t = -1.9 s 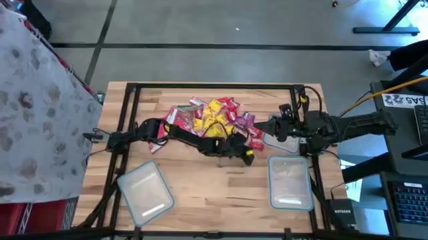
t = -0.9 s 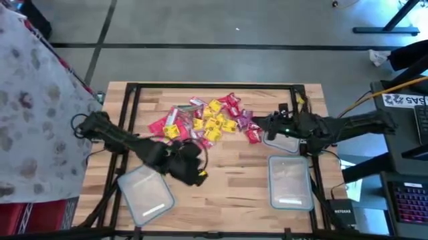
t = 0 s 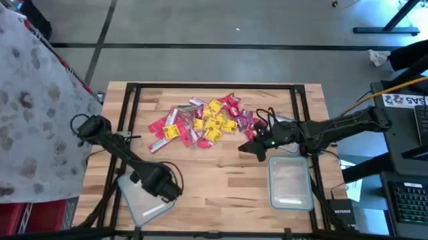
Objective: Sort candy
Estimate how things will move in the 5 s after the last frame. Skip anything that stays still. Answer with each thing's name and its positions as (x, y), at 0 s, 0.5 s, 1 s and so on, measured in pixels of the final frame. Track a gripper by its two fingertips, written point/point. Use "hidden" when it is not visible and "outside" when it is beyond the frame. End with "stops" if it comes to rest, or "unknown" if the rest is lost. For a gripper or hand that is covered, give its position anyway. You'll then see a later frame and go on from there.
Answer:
clear plastic container with blue-rimmed lid: (146, 193) (181, 171) (197, 163) (186, 168) (175, 166) (187, 167) (201, 157) stops
left gripper: (162, 199)/(171, 189) (187, 180)/(194, 171) (179, 169)/(186, 164) (180, 165)/(186, 161) (175, 169)/(180, 165) (181, 179)/(187, 174) (194, 168)/(199, 164) (199, 168)/(203, 164) stops
right gripper: (238, 149)/(239, 147) (237, 149)/(238, 147) (225, 147)/(226, 145) (208, 169)/(208, 155) (222, 177)/(218, 164) (224, 180)/(220, 166) (230, 185)/(228, 170) (226, 183)/(227, 173) (218, 182)/(221, 172) (213, 179)/(218, 173) (211, 192)/(211, 185)

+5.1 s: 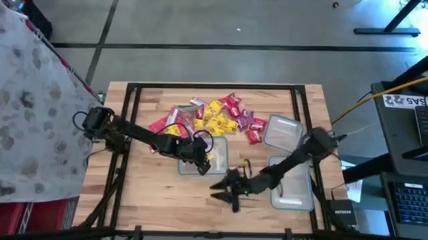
clear plastic container with blue-rimmed lid: (203, 155) (205, 157) (207, 155) (211, 152) stops
yellow candy packet: (214, 130) (216, 131) (222, 133) (230, 137) stops
right gripper: (210, 195)/(209, 187) (231, 179)/(232, 168) (229, 173)/(232, 159) (212, 175)/(216, 158) (227, 175)/(228, 159) (233, 172)/(236, 159) (227, 172)/(230, 163) (225, 173)/(228, 166) (229, 172)/(231, 165) stops

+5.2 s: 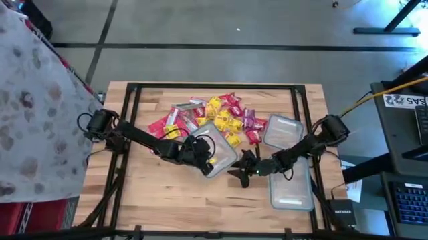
clear plastic container with blue-rimmed lid: (211, 149) (211, 151) (212, 152) (213, 154) (211, 157) (207, 159) (208, 158) (209, 157) (209, 157) (205, 157) (203, 157)
left gripper: (202, 171)/(206, 166) (202, 172)/(206, 167) (203, 174)/(207, 169) (203, 175)/(207, 171) (202, 179)/(206, 174) (197, 179)/(201, 175) (197, 175)/(202, 170) (201, 173)/(205, 168) (206, 171)/(210, 167) (202, 173)/(206, 169) (199, 175)/(204, 170)
right gripper: (227, 172)/(231, 166) (226, 174)/(230, 169) (228, 181)/(229, 176) (233, 184)/(231, 178) (240, 166)/(239, 157) (228, 174)/(228, 160) (229, 173)/(230, 158) (230, 173)/(232, 160) (231, 173)/(235, 165) (222, 178)/(225, 170) (217, 181)/(219, 174)

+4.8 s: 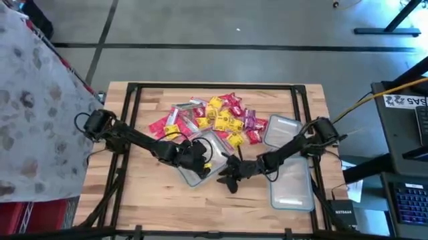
clear plastic container with blue-rimmed lid: (203, 157) (203, 157) (203, 158) (203, 160) (204, 162) (202, 163) (200, 163) (197, 164) (197, 166) (200, 163) (201, 164)
left gripper: (199, 175)/(204, 170) (199, 175)/(204, 170) (199, 175)/(204, 171) (201, 176)/(205, 171) (199, 179)/(204, 174) (197, 179)/(202, 175) (194, 180)/(199, 175) (192, 181)/(197, 176) (193, 182)/(198, 177) (198, 180)/(203, 175) (198, 181)/(202, 176)
right gripper: (217, 181)/(219, 173) (217, 181)/(219, 174) (217, 181)/(219, 173) (219, 179)/(221, 172) (222, 182)/(223, 174) (221, 177)/(223, 169) (220, 172)/(223, 163) (219, 167)/(223, 158) (219, 173)/(222, 165) (220, 187)/(218, 181) (223, 180)/(221, 173)

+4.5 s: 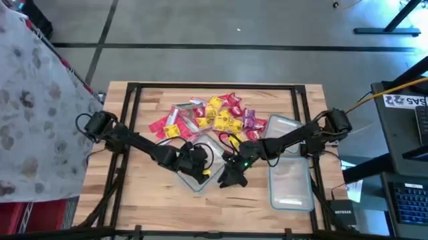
clear plastic container with blue-rimmed lid: (200, 163) (201, 164) (202, 164) (203, 165) (207, 159) (208, 157) (204, 158) (197, 159) stops
right gripper: (220, 187)/(218, 181) (223, 180)/(221, 173) (226, 172)/(224, 165) (229, 171)/(227, 163) (228, 178)/(226, 165) (233, 178)/(230, 164) (234, 176)/(232, 163) (227, 172)/(228, 162) (223, 172)/(225, 164) (220, 175)/(222, 167) (218, 178)/(220, 171)

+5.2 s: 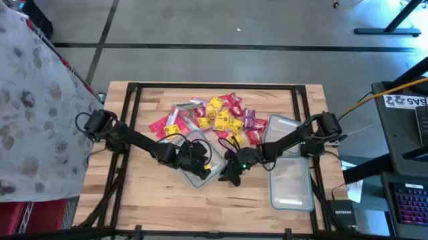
clear plastic container with blue-rimmed lid: (197, 159) (197, 159) (200, 163) (200, 165) (200, 167) (199, 164) (200, 157) (200, 153) (199, 150) (199, 146) (193, 142)
left gripper: (199, 175)/(204, 171) (200, 175)/(205, 171) (200, 181)/(205, 176) (200, 182)/(205, 178) (200, 183)/(205, 179) (195, 171)/(202, 165) (190, 153)/(200, 144) (191, 156)/(193, 146) (192, 162)/(185, 150) (193, 168)/(178, 155) (193, 167)/(177, 155)
right gripper: (218, 180)/(220, 173) (222, 186)/(221, 180) (227, 193)/(222, 184) (225, 190)/(220, 182) (221, 186)/(219, 179) (220, 179)/(220, 173) (218, 171)/(215, 167) (213, 167)/(210, 162) (207, 163)/(206, 158) (201, 159)/(202, 154) (193, 151)/(194, 147)

